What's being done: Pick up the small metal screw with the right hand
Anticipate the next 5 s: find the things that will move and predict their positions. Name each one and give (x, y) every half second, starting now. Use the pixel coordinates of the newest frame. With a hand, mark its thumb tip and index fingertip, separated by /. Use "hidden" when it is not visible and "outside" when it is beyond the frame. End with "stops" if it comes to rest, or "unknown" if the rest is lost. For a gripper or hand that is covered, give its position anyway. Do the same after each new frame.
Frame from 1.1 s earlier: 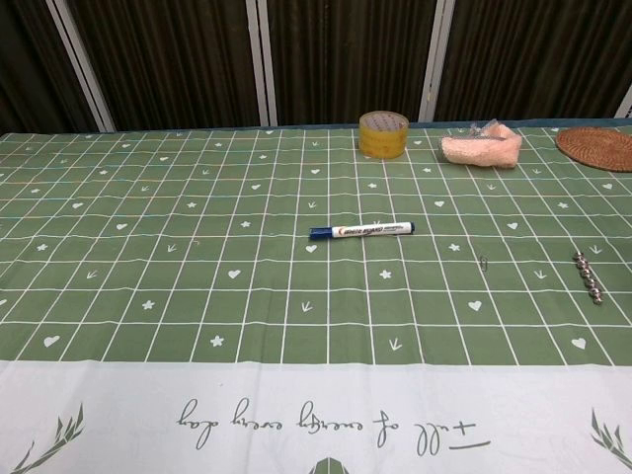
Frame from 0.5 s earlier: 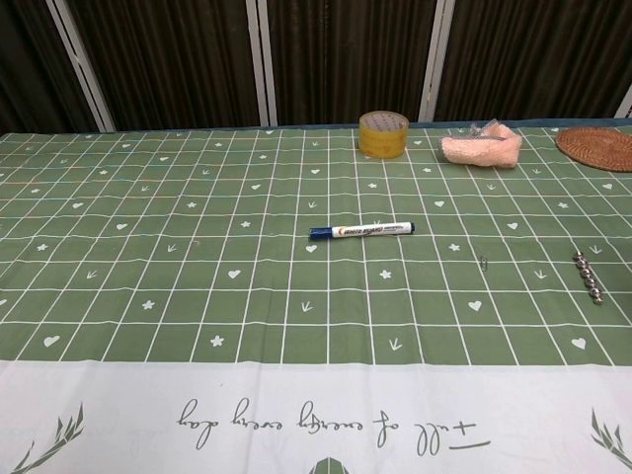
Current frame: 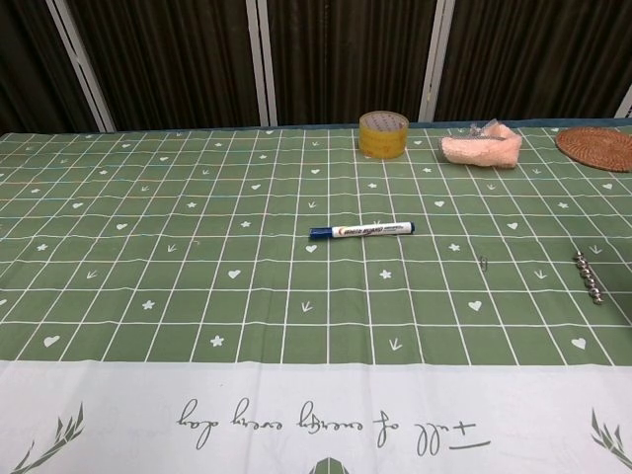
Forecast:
chain of silver metal beads: (588, 277) (588, 277) (588, 277) (588, 277) (585, 277) (582, 275) (578, 273) stops
five-fingered robot hand: outside (630, 273)/(613, 190) (621, 282)/(596, 201) (608, 289)/(586, 210) (593, 292)/(574, 213) (575, 289)/(560, 212) (560, 283)/(548, 207) (549, 275)/(540, 209) (554, 271)/(551, 238) (550, 281)/(545, 256) (547, 277)/(543, 259)

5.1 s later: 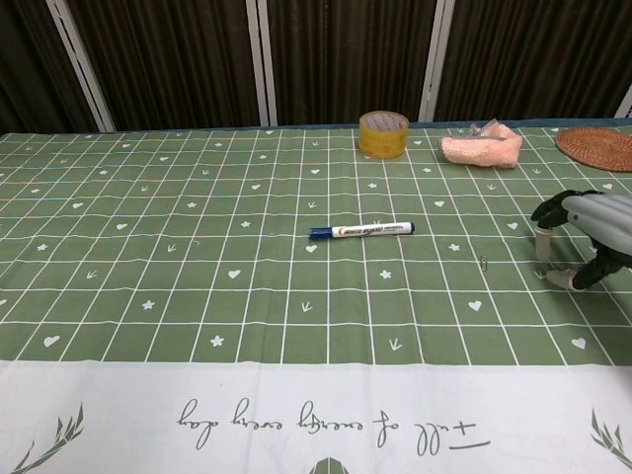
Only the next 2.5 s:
chain of silver metal beads: (575, 272) (574, 272) (565, 265) (541, 243) (522, 224) (502, 220)
five-fingered robot hand: (547, 276)/(543, 260) (547, 280)/(545, 268) (540, 269)/(541, 260) (530, 235)/(532, 226) (520, 212)/(522, 203) (500, 207)/(502, 197)

